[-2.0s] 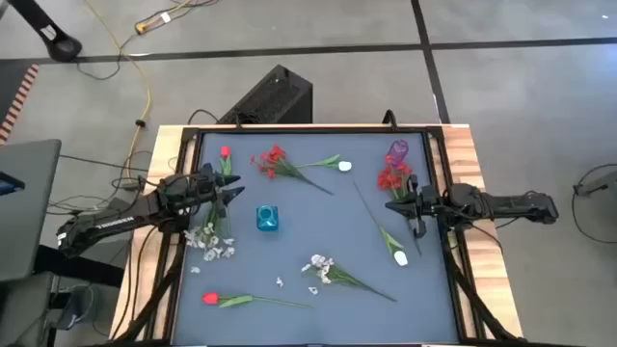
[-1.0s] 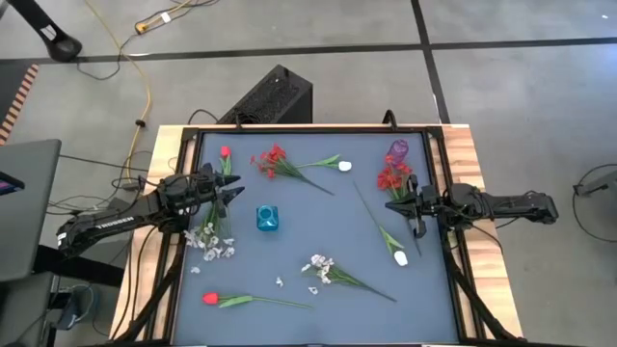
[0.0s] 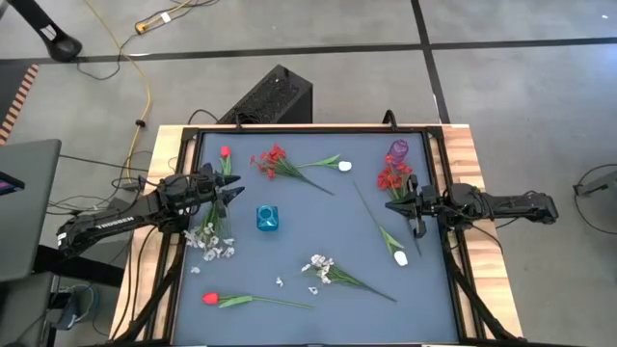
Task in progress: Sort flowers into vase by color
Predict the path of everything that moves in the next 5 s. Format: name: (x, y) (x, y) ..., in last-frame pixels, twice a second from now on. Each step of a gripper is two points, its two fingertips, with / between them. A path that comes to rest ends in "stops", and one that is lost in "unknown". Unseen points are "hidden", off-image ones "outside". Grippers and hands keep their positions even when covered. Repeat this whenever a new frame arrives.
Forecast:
white flower bunch: (334, 275) (334, 275) (334, 275) (334, 275) (334, 275) (334, 275) (334, 275) (334, 275) (322, 268) (307, 259) (286, 238)
robot's left gripper: (241, 179)/(244, 188) (242, 182)/(245, 190) (234, 167)/(240, 173) (241, 170)/(244, 179) (244, 173)/(248, 184) (245, 181)/(248, 193) stops
robot's right gripper: (385, 206)/(385, 205) (385, 206)/(385, 205) (390, 191)/(390, 190) (377, 184)/(377, 182) (350, 208)/(351, 201) (355, 255)/(358, 245) (364, 284)/(368, 274) (360, 291)/(364, 282) (358, 291)/(360, 286) (339, 282)/(339, 281) (286, 239)/(285, 237)

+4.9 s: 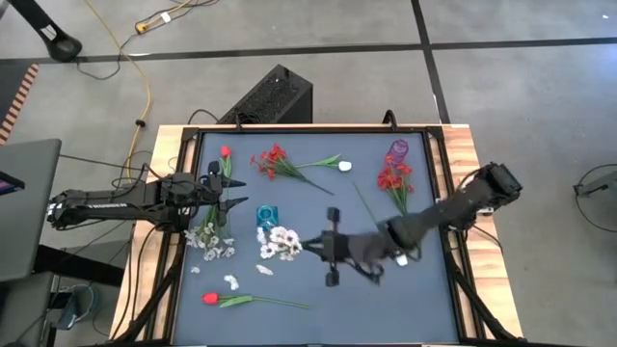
white flower bunch: (289, 248) (275, 198) (267, 200) (263, 199) (264, 190) stops
white tulip: (386, 236) (386, 236) (386, 236) (386, 236) (386, 236) (386, 236) (386, 236) (386, 236) (386, 236) (386, 236) (372, 215)
robot's right gripper: (297, 244)/(297, 242) (266, 203)/(266, 201) (262, 206)/(262, 205) (260, 203)/(260, 200) (262, 206)/(262, 196) (284, 215)/(285, 200) (330, 218)/(333, 205) (363, 225)/(371, 213) (374, 224)/(384, 216) (374, 227)/(378, 224) (358, 215)/(358, 215)

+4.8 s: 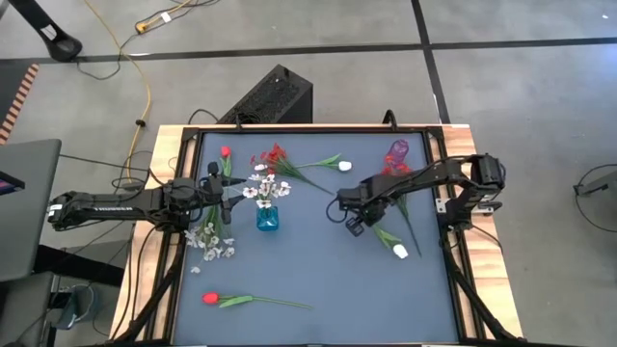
white tulip: (381, 232) (355, 181) (328, 128) (307, 98) (299, 94) (297, 95) (295, 101) (290, 106) (290, 107) (260, 105) (215, 102)
robot's left gripper: (246, 182)/(250, 193) (246, 180)/(250, 192) (225, 150)/(233, 159) (226, 139)/(231, 147) (256, 132)/(260, 138) (270, 129)/(274, 135) (271, 133)/(274, 138) (277, 144)/(279, 150) (278, 146)/(278, 148) (273, 133)/(273, 134) (212, 126)/(212, 126)
robot's right gripper: (368, 222)/(369, 222) (334, 179)/(334, 179) (318, 114)/(318, 114) (295, 101)/(295, 101) (291, 101)/(291, 101) (290, 110)/(290, 110) (285, 117)/(285, 117) (281, 126)/(281, 126) (280, 131)/(280, 131) (280, 145)/(278, 141) (306, 123)/(308, 113)

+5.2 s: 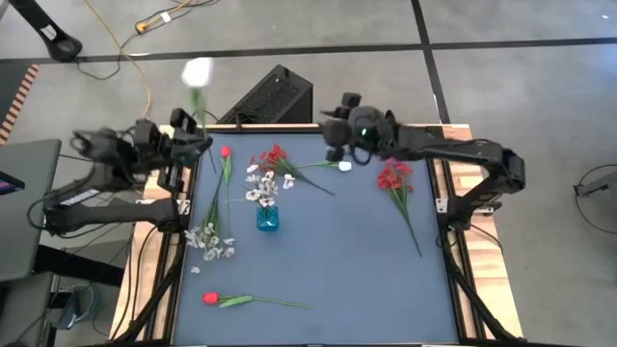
white tulip: (201, 101) (225, 102) (250, 104) (277, 99) (284, 94) (279, 94) (277, 99) (269, 100) (266, 103) (250, 128) (232, 158)
robot's left gripper: (209, 141)/(209, 141) (215, 150)/(215, 150) (251, 130)/(251, 130) (280, 123)/(280, 123) (283, 119)/(283, 119) (288, 122)/(288, 122) (288, 123)/(288, 123) (288, 129)/(288, 129) (286, 132)/(286, 132) (255, 146)/(255, 146) (220, 166)/(220, 166)
robot's right gripper: (318, 128)/(321, 116) (307, 159)/(306, 149) (286, 142)/(285, 129) (284, 144)/(283, 126) (284, 138)/(283, 124) (278, 139)/(278, 134) (286, 138)/(286, 137) (290, 138)/(290, 137) (291, 142)/(291, 138) (307, 146)/(308, 132) (308, 159)/(310, 146)

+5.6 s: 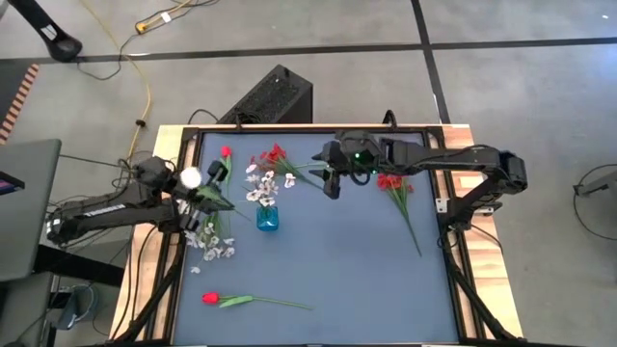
white tulip: (209, 195) (224, 194) (238, 194) (248, 192) (257, 188) stops
robot's left gripper: (232, 207)/(232, 207) (250, 202)/(250, 202) (257, 202)/(257, 202) (257, 199)/(257, 199) (263, 202)/(263, 202) (266, 199)/(265, 203) (254, 193)/(254, 202) (243, 197)/(245, 204) (237, 212)/(239, 219) (220, 189)/(225, 194) (216, 188)/(222, 192)
robot's right gripper: (309, 171)/(313, 158) (306, 173)/(310, 161) (306, 176)/(309, 164) (305, 178)/(309, 166) (305, 178)/(309, 166) (305, 178)/(309, 166) (309, 181)/(312, 169) (317, 187)/(321, 175) (313, 202)/(316, 191) (309, 203)/(314, 192) (311, 217)/(313, 204)

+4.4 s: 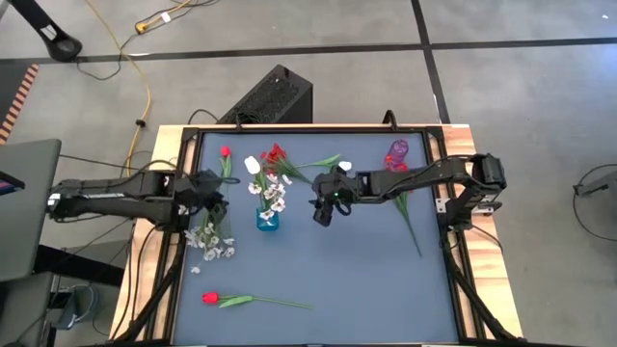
white flower bunch: (210, 231) (210, 231) (210, 231) (209, 231) (199, 216) (198, 189) (201, 206) (209, 231) (218, 255) (224, 281) (227, 296)
robot's left gripper: (223, 196)/(228, 202) (215, 188)/(221, 192) (212, 189)/(218, 193) (215, 194)/(219, 197) (213, 180)/(213, 180) (210, 144)/(211, 144) (214, 162)/(214, 162) (214, 185)/(214, 185) (218, 219)/(218, 219) (243, 250)/(243, 251) (256, 264)/(256, 264)
robot's right gripper: (309, 202)/(313, 191) (311, 215)/(313, 202) (318, 214)/(320, 201) (319, 212)/(321, 200) (318, 212)/(321, 200) (318, 206)/(319, 194) (313, 185)/(311, 173) (315, 189)/(312, 178) (307, 227)/(303, 217) (290, 243)/(285, 241) (271, 244)/(268, 249)

